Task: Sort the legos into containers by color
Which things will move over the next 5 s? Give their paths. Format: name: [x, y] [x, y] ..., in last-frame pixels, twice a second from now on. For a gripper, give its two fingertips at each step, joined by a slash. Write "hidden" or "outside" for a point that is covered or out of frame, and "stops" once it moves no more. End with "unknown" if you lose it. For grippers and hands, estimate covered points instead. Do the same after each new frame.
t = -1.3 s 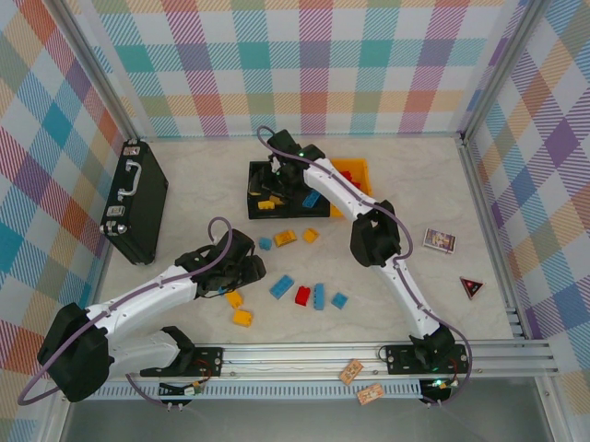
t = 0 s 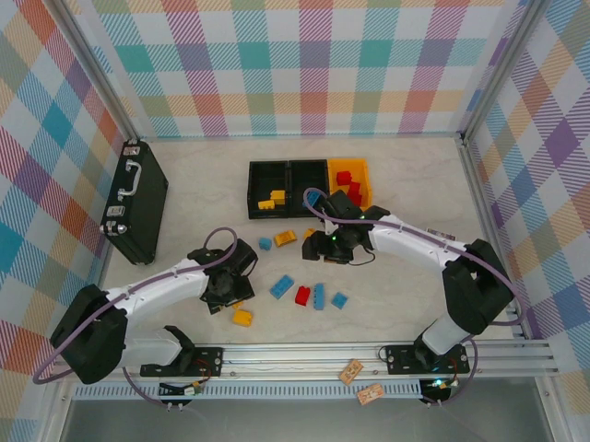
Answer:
yellow square lego brick: [235, 301] hidden hidden [259, 222] [268, 198] [269, 195] [265, 189] hidden hidden [265, 188] [265, 188]
robot's left gripper: [222, 304]/[244, 295] [230, 300]/[240, 296] [243, 268]/[253, 265] [253, 222]/[263, 219] [262, 195]/[271, 193] [260, 192]/[273, 189] [257, 194]/[272, 190] [275, 206]/[293, 204] [299, 224]/[319, 230] [300, 233]/[318, 241] [312, 235]/[319, 238]
robot's right gripper: [306, 257]/[323, 260] [306, 256]/[323, 258] [308, 253]/[325, 255] [312, 253]/[329, 256] [315, 254]/[332, 257] [316, 254]/[333, 257] [316, 254]/[334, 257] [328, 246]/[346, 251] [347, 257]/[365, 265] [353, 264]/[371, 272] [353, 267]/[371, 275]

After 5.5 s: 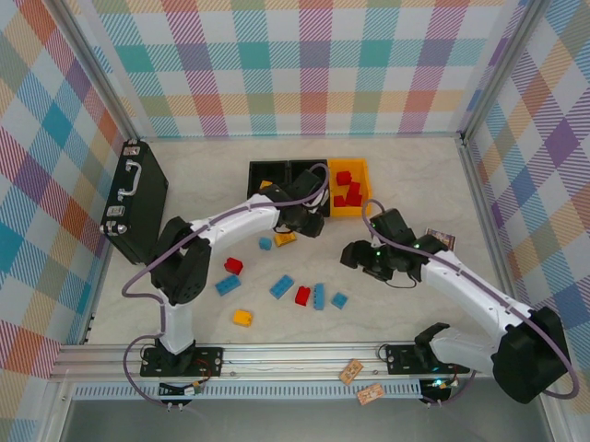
small blue lego brick: [339, 300] [339, 300] [339, 300] [339, 300] [339, 300] [339, 300] [339, 300] [339, 300] [342, 302] [330, 269] [318, 222]
robot's left gripper: [308, 224]/[315, 227] [273, 205]/[281, 206] [263, 181]/[270, 180] [268, 178]/[277, 177] [265, 180]/[280, 178] [255, 189]/[271, 186] [260, 223]/[276, 221] [264, 257]/[279, 256] [266, 260]/[281, 259] [264, 258]/[280, 256] [258, 255]/[273, 251]
robot's right gripper: [345, 261]/[363, 268] [332, 245]/[349, 252] [331, 243]/[348, 250] [331, 244]/[348, 251] [331, 243]/[348, 251] [331, 242]/[348, 249] [337, 264]/[358, 270] [334, 291]/[356, 297] [337, 301]/[347, 304] [327, 269]/[337, 271] [313, 217]/[322, 219]

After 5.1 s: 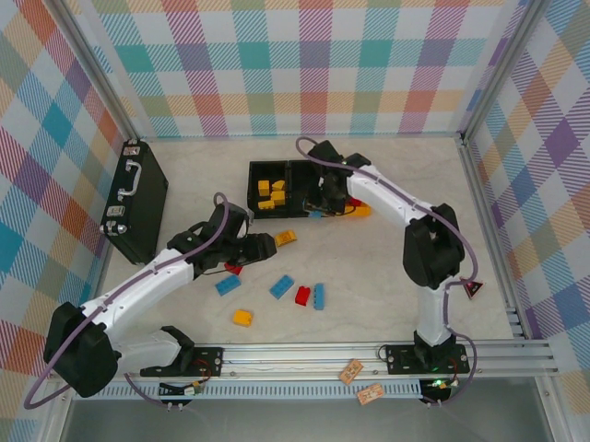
small blue lego brick: [315, 213] [305, 198] [301, 202] stops
long blue lego brick: [228, 285] [228, 285] [228, 285] [228, 285] [228, 285] [228, 285] hidden hidden hidden hidden [305, 194]
robot's left gripper: [258, 254]/[273, 249] [257, 254]/[273, 249] [256, 255]/[272, 250] [251, 257]/[268, 252] [225, 270]/[250, 261] [212, 288]/[243, 274] [218, 289]/[242, 280] [222, 285]/[240, 278] [246, 246]/[264, 241] [281, 209]/[299, 206] [297, 191]/[314, 189]
robot's right gripper: [311, 210]/[320, 212] [299, 194]/[307, 196] [296, 192]/[308, 196] [302, 194]/[316, 198] [307, 217]/[323, 221] [298, 253]/[316, 255] [299, 258]/[316, 260] [299, 257]/[316, 259] [311, 246]/[327, 249] [333, 247]/[349, 252] [337, 246]/[354, 253]

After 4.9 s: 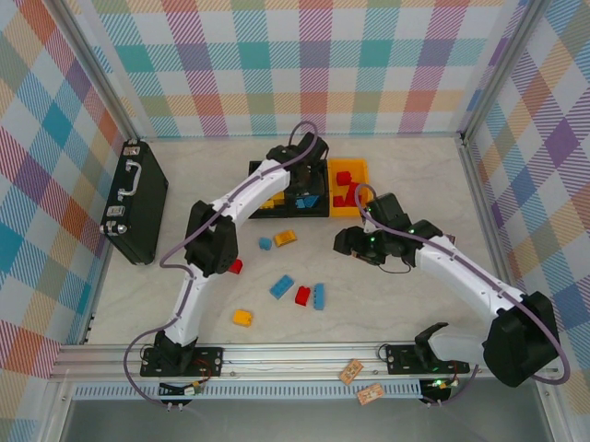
long blue lego brick: [319, 296] [319, 296] [319, 296] [319, 296] [319, 296] [319, 296] [319, 297] [319, 294] [318, 286] [313, 260] [306, 223]
robot's left gripper: [297, 192]/[314, 190] [296, 185]/[314, 183] [296, 185]/[317, 183] [293, 191]/[315, 189] [280, 225]/[300, 223] [263, 267]/[282, 263] [257, 277]/[276, 273] [259, 277]/[277, 273] [261, 278]/[279, 274] [262, 273]/[280, 269] [259, 268]/[277, 263]
robot's right gripper: [337, 247]/[353, 253] [339, 245]/[355, 252] [339, 245]/[355, 252] [341, 248]/[357, 255] [335, 260]/[352, 265] [321, 280]/[339, 283] [313, 287]/[331, 288] [318, 288]/[327, 289] [320, 284]/[326, 285] [315, 231]/[322, 232] [310, 190]/[316, 191]

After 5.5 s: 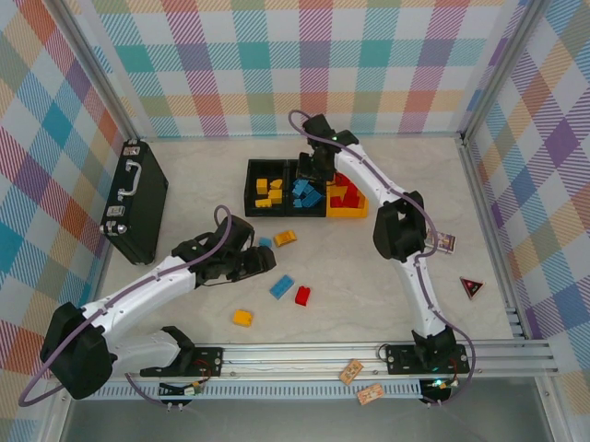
robot's left gripper: [253, 269]/[271, 263] [250, 271]/[268, 264] [243, 270]/[264, 263] [238, 275]/[259, 267] [222, 274]/[247, 267] [221, 269]/[246, 267] [232, 269]/[246, 268] [254, 255]/[267, 255] [300, 230]/[313, 230] [332, 202]/[344, 202] [332, 196]/[344, 196]
robot's right gripper: [302, 177]/[308, 178] [299, 178]/[311, 180] [310, 174]/[323, 177] [316, 208]/[331, 209] [322, 245]/[338, 246] [333, 266]/[348, 267] [331, 265]/[347, 267] [333, 260]/[349, 263] [359, 251]/[373, 257] [364, 258]/[378, 266] [364, 258]/[379, 265]

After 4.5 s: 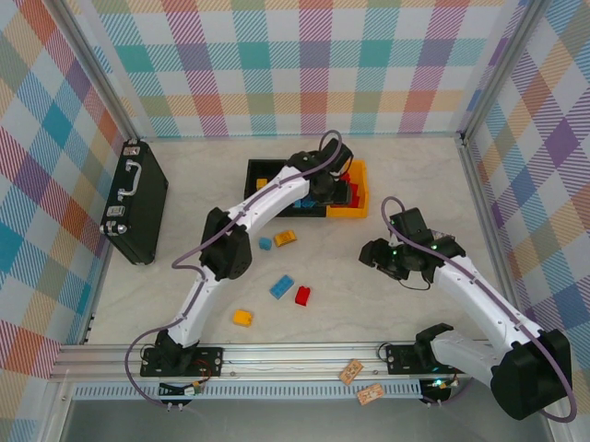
robot's left gripper: [332, 202]/[344, 201] [332, 196]/[344, 196] [329, 194]/[349, 193] [318, 205]/[338, 205] [282, 235]/[301, 236] [255, 238]/[274, 239] [254, 244]/[272, 245] [258, 246]/[268, 247] [266, 231]/[276, 232] [291, 205]/[300, 205] [303, 195]/[313, 195]
robot's right gripper: [364, 258]/[378, 266] [364, 258]/[379, 265] [365, 259]/[380, 267] [366, 261]/[380, 269] [347, 265]/[362, 270] [332, 267]/[348, 271] [332, 267]/[348, 270] [331, 264]/[346, 268] [332, 262]/[348, 266] [335, 260]/[350, 264] [340, 265]/[355, 269]

